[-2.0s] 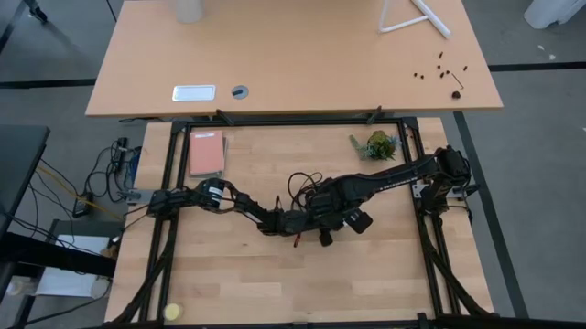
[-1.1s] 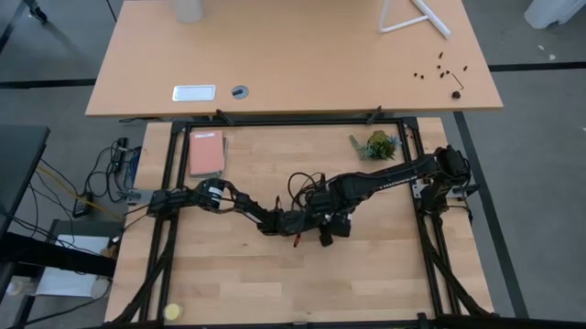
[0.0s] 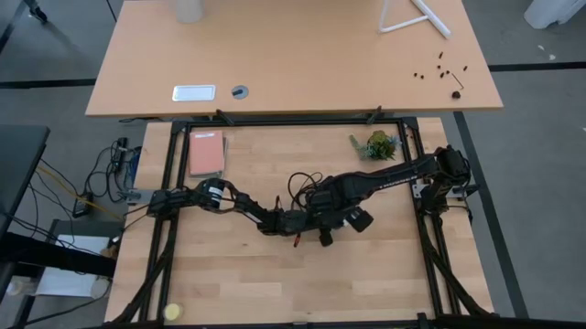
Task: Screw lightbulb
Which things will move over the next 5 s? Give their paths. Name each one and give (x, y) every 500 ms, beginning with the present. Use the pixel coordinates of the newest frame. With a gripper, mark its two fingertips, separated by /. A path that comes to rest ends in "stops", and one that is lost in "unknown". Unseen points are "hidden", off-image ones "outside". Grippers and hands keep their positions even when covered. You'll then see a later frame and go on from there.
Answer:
robot's right gripper: (348, 215)/(337, 204) (336, 219)/(342, 205) (346, 221)/(334, 202) (345, 213)/(333, 204) (339, 219)/(338, 204) (336, 216)/(344, 203) (342, 219)/(335, 197) (350, 214)/(332, 202) (346, 213)/(334, 204) (341, 219)/(338, 204) (335, 215)/(343, 202)

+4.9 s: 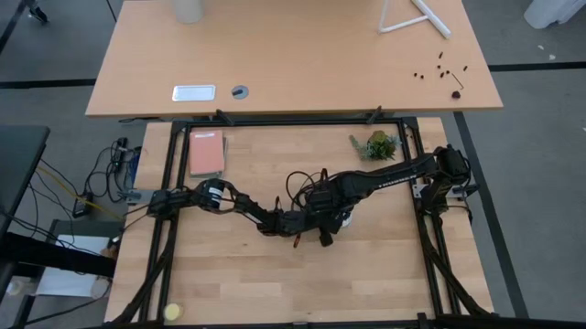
robot's right gripper: (335, 215)/(343, 202) (341, 218)/(340, 199) (345, 226)/(338, 206) (350, 224)/(333, 207) (347, 218)/(333, 211) (342, 224)/(333, 211) (334, 221)/(338, 207) (331, 216)/(341, 204) (329, 219)/(338, 200) (330, 219)/(332, 197) (335, 221)/(331, 199)

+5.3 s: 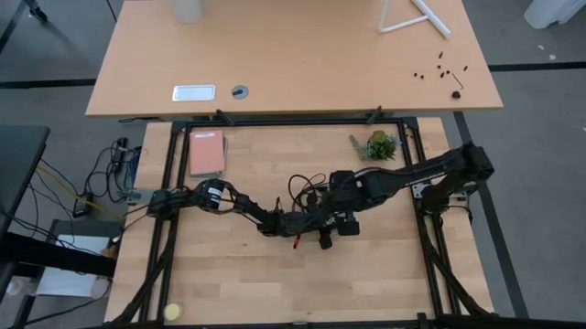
robot's right gripper: (336, 218)/(334, 196) (335, 218)/(335, 196) (336, 225)/(337, 203) (344, 217)/(344, 196) (342, 221)/(340, 199) (348, 222)/(341, 202) (344, 219)/(341, 205) (336, 217)/(342, 203) (331, 210)/(343, 200) (325, 212)/(335, 195) (331, 211)/(340, 189)

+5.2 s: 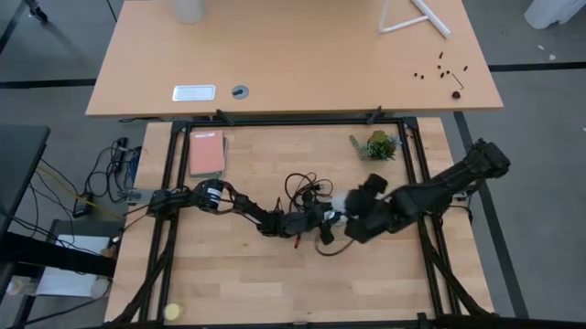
white light bulb: (341, 205) (343, 213) (345, 216) (345, 218) (345, 218) (345, 220) stops
white lamp socket base: (339, 216) (342, 223) (342, 227) (342, 228) (342, 228) (342, 230) (342, 232) stops
robot's left gripper: (337, 205)/(342, 215) (341, 214)/(344, 225) (341, 218)/(344, 229) (342, 220)/(344, 231) (340, 218)/(343, 229) (341, 222)/(344, 233) stops
robot's right gripper: (344, 213)/(354, 192) (356, 225)/(360, 207) (348, 224)/(351, 205) (347, 230)/(348, 212) (355, 245)/(353, 229) (346, 230)/(347, 215) (343, 238)/(343, 222) (355, 256)/(353, 241) (349, 237)/(350, 221) (353, 254)/(350, 238) (353, 233)/(354, 217)

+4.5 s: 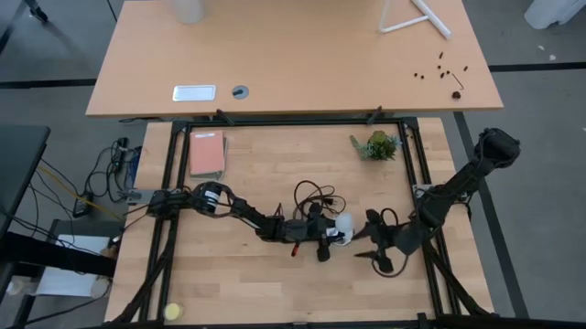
robot's right gripper: (353, 254)/(350, 238) (353, 233)/(354, 217) (351, 245)/(349, 230) (352, 238)/(352, 223) (349, 244)/(348, 229) (360, 244)/(360, 229) (361, 236)/(357, 216) (350, 239)/(342, 217) (347, 241)/(338, 220) (344, 242)/(338, 220) (341, 241)/(337, 220)

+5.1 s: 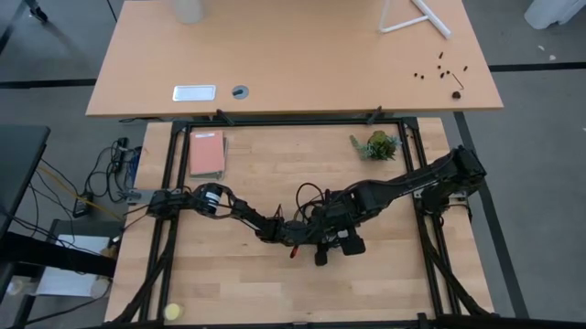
robot's right gripper: (341, 241)/(337, 220) (342, 241)/(336, 220) (341, 241)/(337, 225) (341, 240)/(342, 224) (334, 239)/(342, 225) (331, 235)/(337, 215) (341, 230)/(345, 208) (354, 241)/(357, 221) (349, 242)/(351, 223) (345, 242)/(345, 222) (341, 242)/(337, 222)

